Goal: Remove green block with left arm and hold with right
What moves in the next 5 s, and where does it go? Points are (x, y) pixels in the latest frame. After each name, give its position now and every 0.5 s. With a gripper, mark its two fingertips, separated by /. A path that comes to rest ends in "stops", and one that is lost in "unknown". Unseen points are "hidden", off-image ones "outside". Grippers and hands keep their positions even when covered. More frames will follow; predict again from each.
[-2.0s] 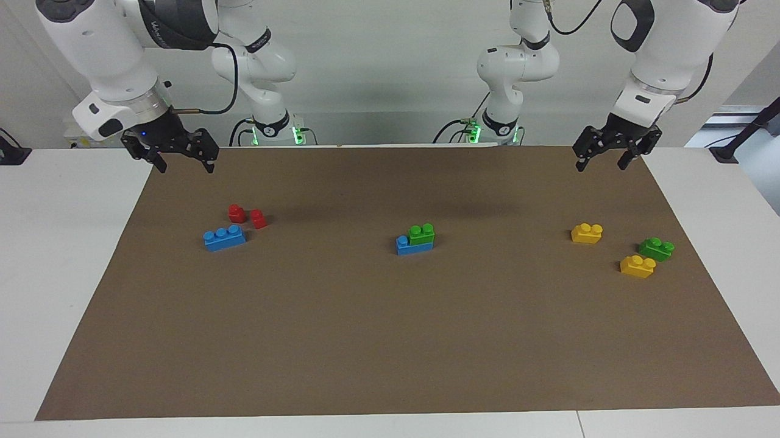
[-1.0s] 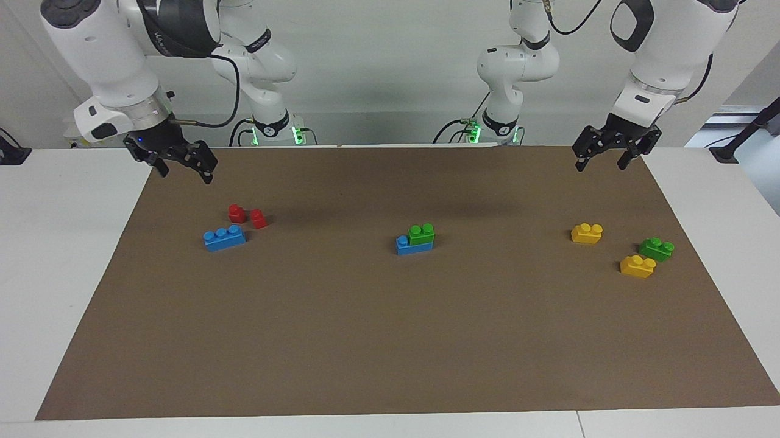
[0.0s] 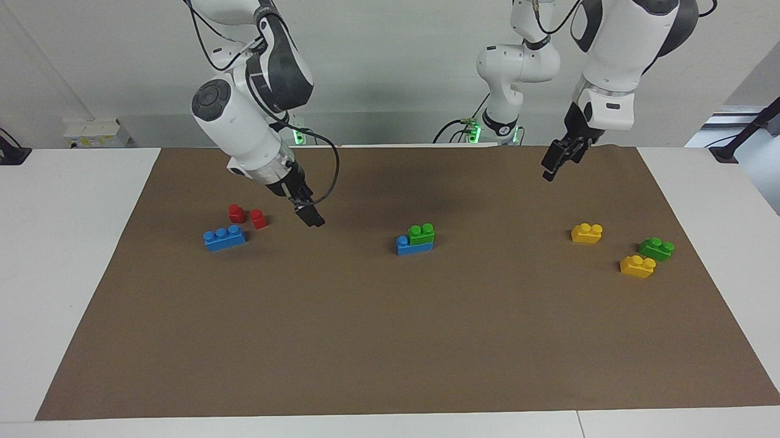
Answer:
green block: (422, 234) (422, 234) (422, 234) (422, 234) (422, 234) (421, 234) (420, 235) (420, 235) (419, 234) (419, 232) (438, 221)
robot's left gripper: (541, 182)/(561, 163) (502, 203)/(505, 178) (465, 226)/(458, 199) (448, 236)/(433, 211) (439, 238)/(424, 213) (430, 244)/(417, 219) (429, 245)/(416, 220) (431, 244)/(418, 219) (429, 242)/(423, 230) (429, 239)/(425, 230) (447, 224)/(443, 214)
robot's right gripper: (319, 199)/(328, 226) (355, 212)/(358, 242) (380, 223)/(384, 252) (389, 223)/(393, 251) (397, 231)/(400, 258) (398, 236)/(401, 260) (402, 243)/(404, 255) (402, 244)/(404, 254) (402, 244)/(404, 254) (402, 244)/(403, 254) (398, 250)/(399, 260)

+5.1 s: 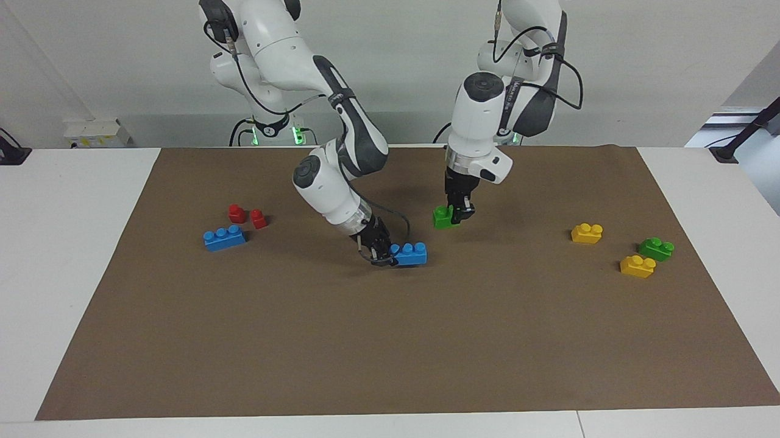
green block: (445, 217) (513, 229) (564, 237) (587, 258) (599, 279) (601, 283) stops
long blue block: (408, 254) (317, 271) (264, 270) (255, 269) stops
robot's left gripper: (458, 224)/(454, 214) (525, 236)/(522, 226) (575, 247)/(575, 236) (600, 270)/(601, 260) (610, 289)/(611, 280) (612, 296)/(614, 282) (610, 304)/(615, 279) (612, 271)/(631, 251) (607, 212)/(642, 203) (591, 176)/(630, 170) (586, 171)/(625, 168)
robot's right gripper: (394, 255)/(394, 265) (299, 273)/(299, 284) (253, 271)/(253, 282) (243, 269)/(242, 280) (245, 262)/(242, 284) (230, 245)/(229, 274) (205, 211)/(228, 228) (191, 173)/(233, 175) (186, 176)/(228, 176) stops

